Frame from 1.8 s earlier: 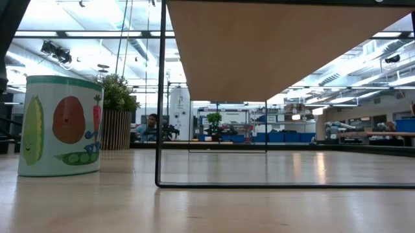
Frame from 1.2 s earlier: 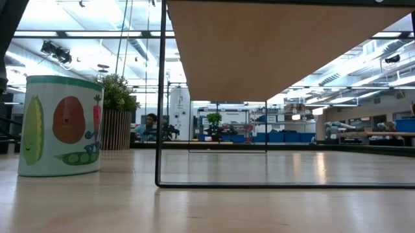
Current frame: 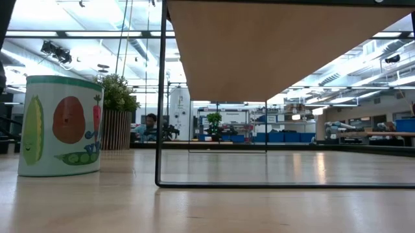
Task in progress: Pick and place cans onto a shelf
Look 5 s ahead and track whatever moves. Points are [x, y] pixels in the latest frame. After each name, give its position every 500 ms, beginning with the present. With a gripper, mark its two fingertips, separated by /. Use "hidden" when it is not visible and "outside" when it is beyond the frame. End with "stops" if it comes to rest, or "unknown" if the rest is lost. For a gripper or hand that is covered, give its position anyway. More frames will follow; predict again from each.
white can with vegetable pictures: [62, 126] [62, 126] [62, 126] [64, 126] [77, 126] [89, 127] [94, 98] [135, 47] hidden hidden hidden
black robot gripper: outside outside [98, 40]/[106, 32] [27, 88]/[40, 84] [56, 101]/[77, 100] [83, 113]/[103, 112] [91, 83]/[105, 86] [137, 32]/[137, 41] outside outside outside

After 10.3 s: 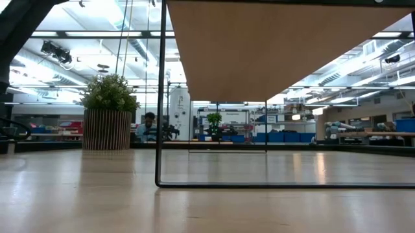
black robot gripper: outside outside outside outside [178, 69]/[182, 66] [181, 74]/[185, 71] outside outside [377, 80]/[380, 76] [414, 124]/[412, 119] outside

